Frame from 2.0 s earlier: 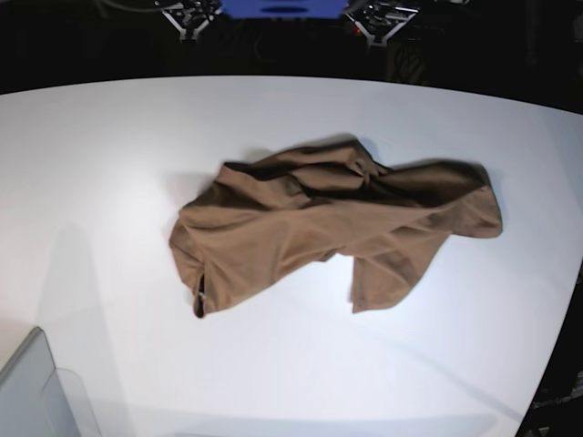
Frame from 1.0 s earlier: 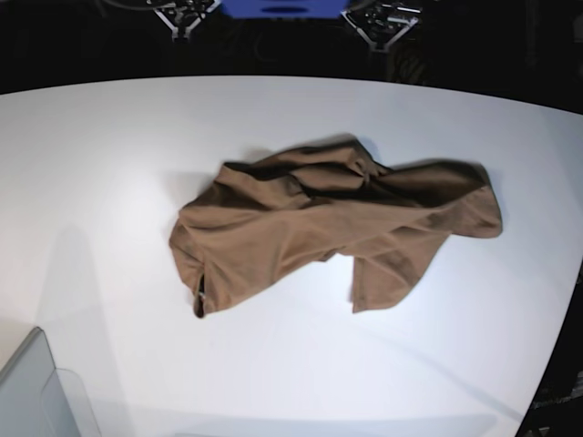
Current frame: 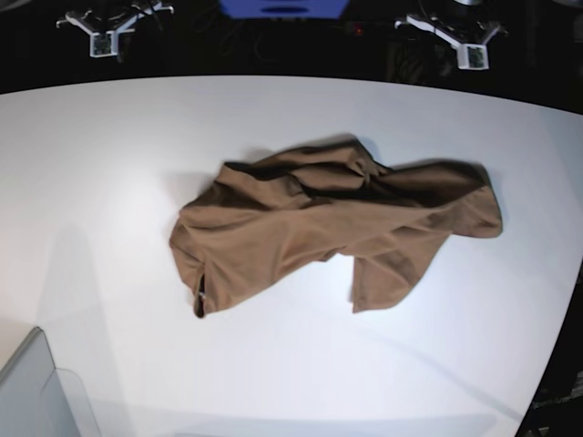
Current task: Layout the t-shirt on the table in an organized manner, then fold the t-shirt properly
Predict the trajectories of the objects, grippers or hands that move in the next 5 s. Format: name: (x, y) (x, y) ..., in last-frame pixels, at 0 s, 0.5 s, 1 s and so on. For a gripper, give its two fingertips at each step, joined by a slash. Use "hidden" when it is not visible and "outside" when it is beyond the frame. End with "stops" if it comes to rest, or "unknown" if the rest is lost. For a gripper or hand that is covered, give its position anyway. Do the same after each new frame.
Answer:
brown t-shirt: (324, 220) (324, 220) (324, 220) (324, 220) (324, 220) (324, 220) (325, 220) (328, 221) (332, 221) (314, 235) (291, 361)
robot's left gripper: (442, 75)/(441, 75) (503, 132)/(502, 132) (556, 161)/(512, 176) (529, 197)/(493, 217) (500, 212)/(465, 229) (501, 216)/(479, 228) (493, 218)/(492, 218) (500, 222)/(499, 222) (520, 247)/(518, 247) (530, 290)/(528, 291) outside
robot's right gripper: (121, 58)/(120, 58) (122, 141)/(116, 141) (220, 158)/(178, 162) (214, 160)/(172, 164) (212, 151)/(171, 155) (208, 158)/(168, 162) (250, 166)/(212, 174) (226, 176)/(222, 177) (165, 221)/(164, 222) (123, 293)/(121, 292) outside

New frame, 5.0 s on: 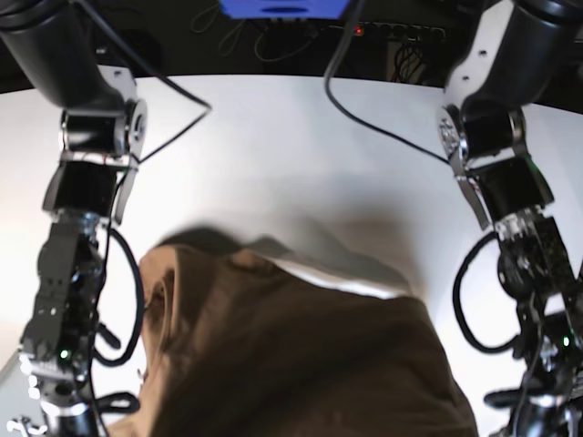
brown t-shirt: (291, 361) (310, 426) (290, 303) (292, 285) (295, 267) (297, 249) (296, 248) (271, 233) (262, 228) stops
robot's left gripper: outside outside (446, 269)/(444, 269) (484, 178)/(475, 185) (512, 180)/(500, 188) (497, 226)/(484, 234) (485, 191)/(473, 199) (513, 190)/(502, 198) (419, 165)/(406, 171) (472, 128)/(458, 133) (480, 138)/(468, 145)
robot's right gripper: outside outside (130, 251)/(128, 250) (159, 172)/(153, 171) (183, 133)/(159, 136) (118, 183)/(97, 179) (141, 158)/(139, 158) (94, 157)/(93, 156) (89, 171)/(88, 171) (91, 170)/(90, 170) (99, 167)/(97, 166)

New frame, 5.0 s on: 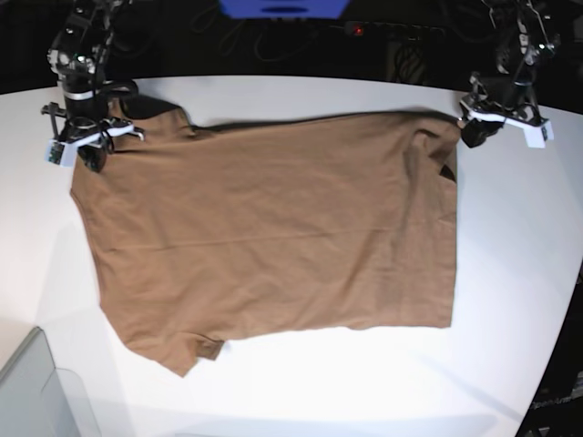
brown t-shirt: (263, 227) (263, 226) (276, 216) (292, 211) (305, 215) (306, 227) (305, 227) (304, 226) (302, 223) (302, 224) (303, 228)
robot's left gripper: (480, 138)/(468, 145) (456, 137)/(444, 144) (477, 133)/(475, 134) (498, 129)/(497, 130) (513, 157)/(512, 159) (513, 173)/(512, 175) (508, 165)/(507, 166) (506, 154)/(504, 155) (507, 155)/(506, 157) (509, 157)/(507, 158) (521, 186)/(519, 187)
robot's right gripper: (99, 167)/(97, 166) (98, 160)/(96, 160) (98, 160)/(96, 160) (135, 158)/(134, 157) (166, 166)/(164, 166) (147, 189)/(146, 189) (183, 137)/(160, 139) (198, 93)/(170, 93) (187, 93)/(160, 92) (173, 101)/(171, 100) (163, 142)/(161, 142)

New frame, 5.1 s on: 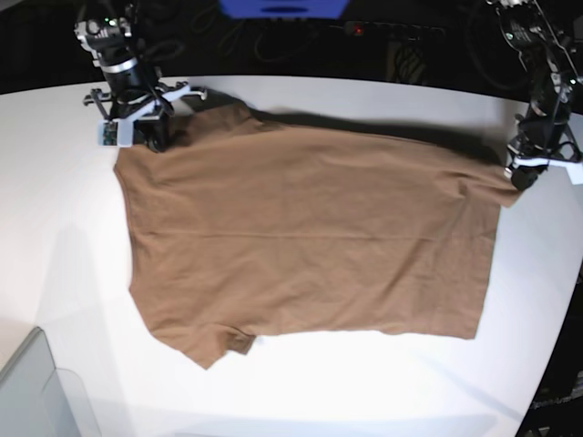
brown t-shirt: (303, 229) (306, 250) (307, 255) (306, 255) (306, 255) (306, 255) (306, 255) (306, 233) (307, 208) (313, 178) (312, 177)
robot's left gripper: (521, 186)/(519, 188) (518, 220)/(517, 222) (495, 253)/(493, 255) (500, 252)/(499, 253) (508, 236)/(492, 255) (511, 210)/(486, 230) (513, 205)/(489, 226) (488, 209)/(487, 210) (507, 160)/(506, 160) (513, 131)/(512, 132) (538, 116)/(519, 129)
robot's right gripper: (163, 146)/(162, 146) (166, 209)/(164, 209) (165, 225)/(164, 225) (169, 229)/(167, 229) (171, 219)/(158, 219) (137, 213)/(110, 207) (149, 186)/(124, 181) (139, 166)/(136, 165) (127, 131)/(125, 130) (131, 99)/(128, 98) (111, 114)/(90, 110)

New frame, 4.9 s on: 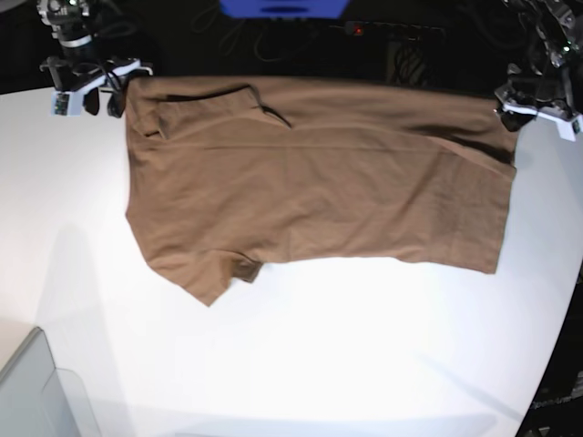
brown t-shirt: (312, 177) (312, 177) (312, 177) (312, 177) (312, 177) (310, 176) (306, 171) (311, 161) (310, 139) (305, 131) (304, 129)
robot's left gripper: (526, 114)/(507, 125) (568, 201)/(548, 217) (540, 246)/(518, 259) (521, 252)/(499, 262) (500, 263)/(478, 271) (479, 271)/(477, 272) (471, 266)/(470, 267) (515, 245)/(514, 245) (512, 207)/(510, 208) (508, 182)/(506, 183) (498, 157)/(496, 157)
robot's right gripper: (121, 109)/(100, 107) (135, 197)/(107, 194) (161, 272)/(131, 270) (161, 262)/(138, 260) (153, 257)/(150, 257) (152, 257)/(149, 257) (133, 261)/(131, 261) (116, 231)/(114, 231) (117, 183)/(115, 183) (118, 151)/(116, 151) (123, 139)/(121, 139)

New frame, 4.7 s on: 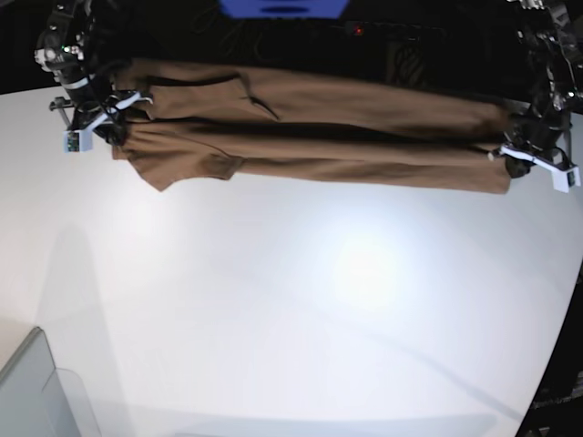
robot's left gripper: (512, 174)/(511, 174) (494, 161)/(492, 162) (503, 164)/(491, 169) stops
robot's right gripper: (122, 141)/(120, 141) (124, 138)/(121, 138) (123, 170)/(108, 170) (129, 175)/(101, 175) (150, 196)/(123, 198) (155, 174)/(146, 176) (147, 169)/(146, 169) (164, 195)/(134, 199) (152, 174)/(151, 174) (144, 137)/(143, 137) (159, 135)/(158, 135)

